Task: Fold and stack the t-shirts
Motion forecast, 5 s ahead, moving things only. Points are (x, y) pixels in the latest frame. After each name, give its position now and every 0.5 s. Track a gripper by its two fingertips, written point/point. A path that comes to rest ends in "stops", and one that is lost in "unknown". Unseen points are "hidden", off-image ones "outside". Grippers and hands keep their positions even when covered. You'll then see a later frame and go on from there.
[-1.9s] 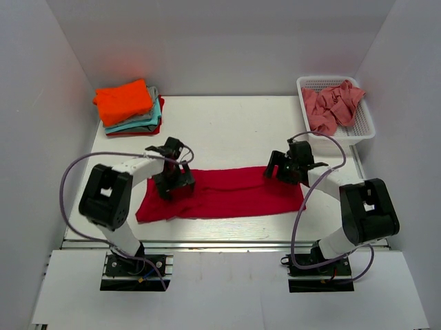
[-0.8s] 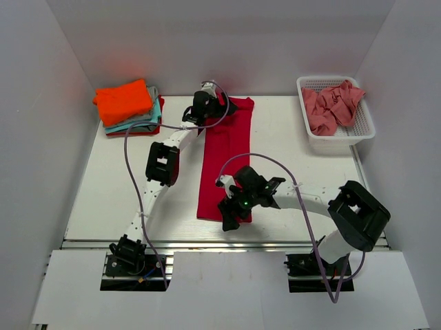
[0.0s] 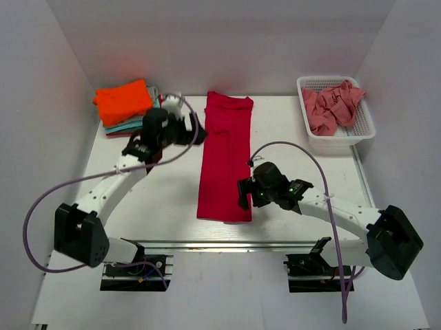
crimson red t-shirt: (225, 158) (225, 158) (225, 158) (226, 157) (227, 146) (226, 136) stops
robot's left gripper: (187, 130)/(207, 132) (187, 210)/(204, 212) (199, 216)/(205, 217) (204, 215)/(204, 215) (210, 177)/(210, 177) (205, 143)/(205, 143) (207, 136)/(207, 136) (190, 111)/(209, 108) (189, 153)/(208, 153) (198, 166)/(206, 166) (203, 168)/(203, 168)
robot's right gripper: (239, 203)/(257, 197) (236, 217)/(253, 212) (235, 218)/(248, 214) (246, 218)/(246, 218) (245, 178)/(245, 178) (249, 148)/(249, 148) (248, 141)/(248, 141) (243, 113)/(260, 112) (243, 156)/(259, 156) (238, 167)/(253, 168) (245, 169)/(245, 169)

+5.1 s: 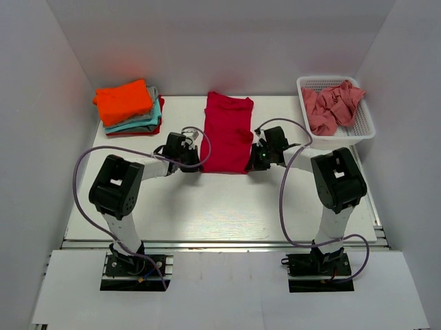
crimson red t-shirt: (227, 135) (228, 152) (224, 164) (222, 163) (221, 157) (220, 155) (221, 155) (221, 155) stops
robot's left gripper: (203, 168)/(203, 168) (203, 179)/(203, 179) (202, 170)/(202, 170) (196, 146)/(196, 146) (193, 133)/(193, 133) (185, 124)/(204, 120) (196, 140)/(213, 137) (199, 146)/(215, 144) (188, 133)/(207, 132) (189, 157)/(208, 156) (199, 154)/(214, 154)
robot's right gripper: (246, 169)/(246, 169) (253, 179)/(253, 179) (254, 174)/(254, 174) (248, 149)/(248, 149) (243, 133)/(243, 133) (243, 129)/(257, 130) (226, 142)/(236, 144) (230, 147)/(240, 151) (242, 132)/(256, 131) (261, 150)/(280, 151) (276, 152)/(297, 155)

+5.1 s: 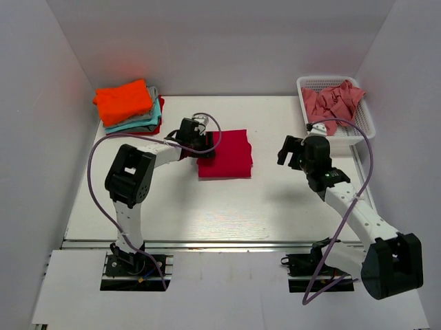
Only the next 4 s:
crimson red t-shirt: (225, 154) (225, 153) (202, 116) (170, 86) (145, 81) (131, 84) (127, 95) stops
robot's left gripper: (203, 154)/(215, 155) (211, 152)/(211, 152) (192, 104)/(194, 104) (164, 77)/(165, 78) (137, 72)/(138, 72) (119, 76)/(120, 77) (96, 90)/(117, 89) (97, 86)/(119, 82) (175, 141)/(195, 142)
robot's right gripper: (280, 153)/(301, 157) (293, 152)/(314, 158) (297, 150)/(319, 158) (299, 146)/(320, 154) (293, 144)/(315, 152) (284, 145)/(304, 152) (280, 145)/(300, 151) (275, 144)/(294, 149) (276, 154)/(295, 159)

